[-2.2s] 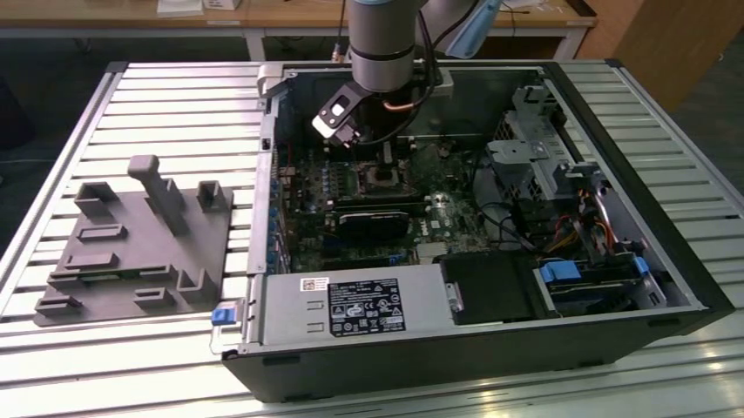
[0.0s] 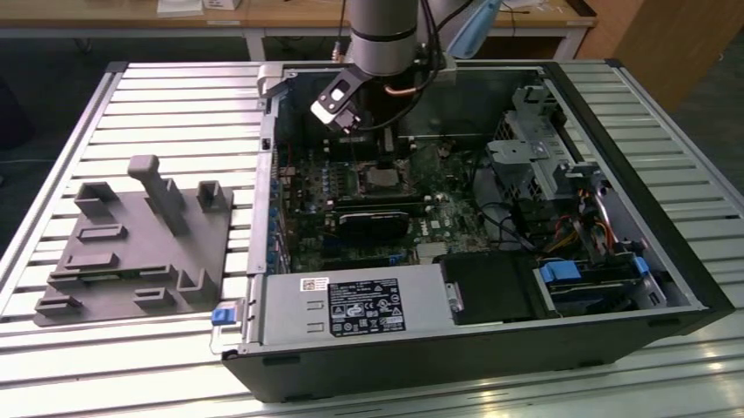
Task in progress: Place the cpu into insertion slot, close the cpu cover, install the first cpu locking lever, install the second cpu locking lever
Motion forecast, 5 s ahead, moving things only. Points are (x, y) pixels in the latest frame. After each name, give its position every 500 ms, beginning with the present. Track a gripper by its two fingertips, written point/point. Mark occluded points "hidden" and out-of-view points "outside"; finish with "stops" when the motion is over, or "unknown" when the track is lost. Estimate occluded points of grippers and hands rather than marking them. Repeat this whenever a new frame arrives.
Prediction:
gripper: (385, 174)/(385, 173) (386, 168)/(385, 168) (386, 162)/(386, 162) (387, 158)/(387, 157) (387, 157)/(387, 157) (387, 157)/(387, 157) (387, 157)/(387, 157) (387, 155)/(387, 154) (387, 153)/(387, 153) (391, 153)/(390, 153) (397, 153)/(397, 152)

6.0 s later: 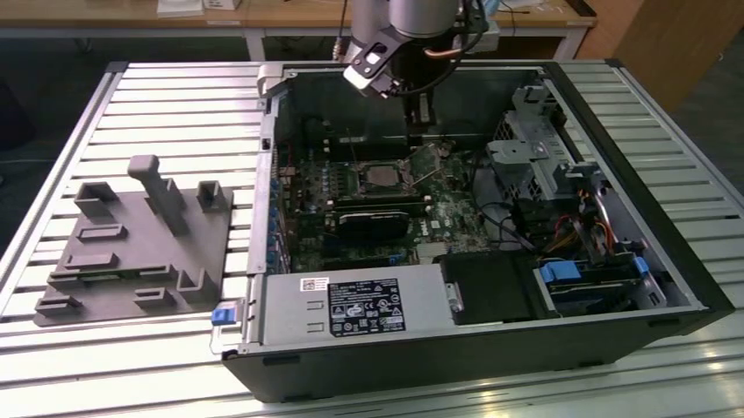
gripper: (412, 152)/(412, 152) (420, 151)/(420, 151) (427, 151)/(427, 151) (435, 150)/(435, 150) (443, 150)/(443, 150) (448, 149)/(447, 149) (448, 152)/(448, 152) (448, 155)/(448, 154) (449, 157)/(448, 156) stops

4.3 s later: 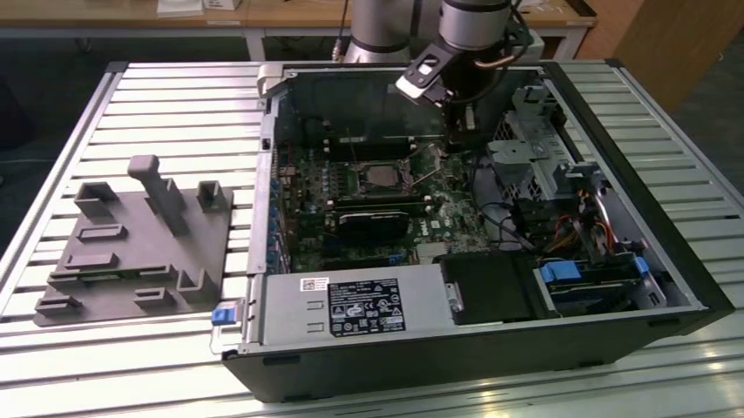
gripper: (449, 158)/(449, 157) (450, 160)/(450, 159) (449, 163)/(449, 162) (447, 166)/(447, 166) (447, 166)/(447, 166) (444, 166)/(444, 166) (441, 167)/(441, 166) (438, 167)/(438, 166) (438, 167)/(437, 167) (433, 167)/(433, 166) (427, 166)/(427, 166)

